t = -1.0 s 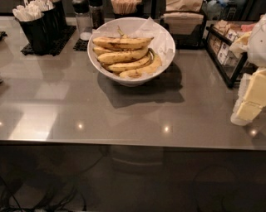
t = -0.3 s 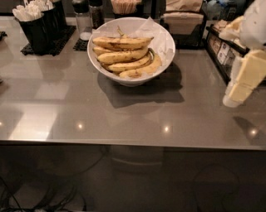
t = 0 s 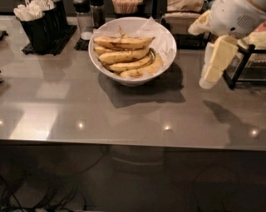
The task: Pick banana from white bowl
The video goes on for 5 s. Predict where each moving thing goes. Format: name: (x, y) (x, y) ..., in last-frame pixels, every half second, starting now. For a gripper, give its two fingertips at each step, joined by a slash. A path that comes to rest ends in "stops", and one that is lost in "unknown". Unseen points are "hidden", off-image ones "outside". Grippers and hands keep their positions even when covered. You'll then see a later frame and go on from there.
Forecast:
robot gripper: (205, 85)/(190, 31) (181, 67)/(166, 19) (177, 63)/(165, 12) (166, 61)/(155, 14) (155, 59)/(144, 16) (145, 58)/(136, 20) (138, 55)/(132, 28) (134, 54)/(129, 32) (134, 55)/(128, 25) (130, 50)/(126, 24) (129, 51)/(126, 28)

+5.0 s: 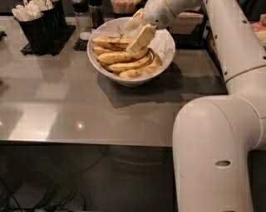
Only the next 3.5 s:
spotted yellow banana: (123, 43) (122, 43) (121, 44) (122, 43) (126, 42) (134, 37) (145, 36) (152, 38)
robot gripper: (129, 51)/(126, 28) (129, 51)/(126, 31) (130, 52)/(127, 35) (131, 51)/(129, 37) (135, 50)/(133, 36) (145, 47)/(143, 33) (159, 49)/(158, 34) (168, 53)/(167, 37)

